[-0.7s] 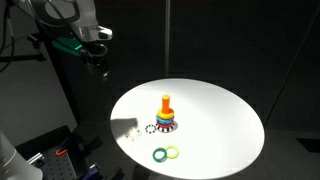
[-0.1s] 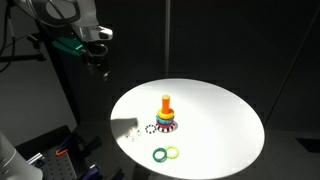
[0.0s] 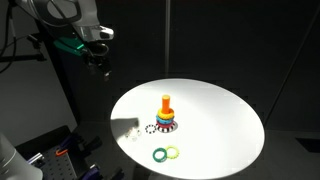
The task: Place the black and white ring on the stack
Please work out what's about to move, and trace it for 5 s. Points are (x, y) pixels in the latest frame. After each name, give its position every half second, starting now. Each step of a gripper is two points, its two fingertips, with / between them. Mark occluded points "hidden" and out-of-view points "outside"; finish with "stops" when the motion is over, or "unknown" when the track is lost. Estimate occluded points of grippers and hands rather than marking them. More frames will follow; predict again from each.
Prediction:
gripper: (105, 80)/(93, 74) (117, 83)/(105, 78) (128, 92)/(117, 87) (134, 101)/(123, 95) (134, 102)/(124, 96) (136, 105)/(126, 99) (140, 113)/(132, 105) (148, 118)/(140, 110) (152, 122)/(144, 113) (153, 128)/(146, 119) (155, 132)/(148, 122)

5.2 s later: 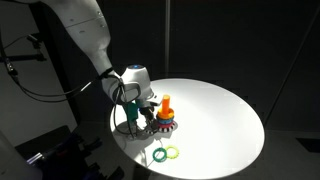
black and white striped ring: (150, 129) (151, 129) (151, 128) (153, 114) (154, 100) (159, 96) (165, 93) (166, 98) (167, 105) (168, 111) (168, 111)
gripper: (155, 133)/(149, 122) (154, 134)/(148, 123) (154, 131)/(150, 124) (156, 122)/(152, 115) (157, 104)/(152, 98) (163, 96)/(157, 91) (169, 95)/(163, 89) (171, 98)/(165, 92) (171, 103)/(165, 97) (168, 104)/(160, 96) (164, 103)/(156, 94)

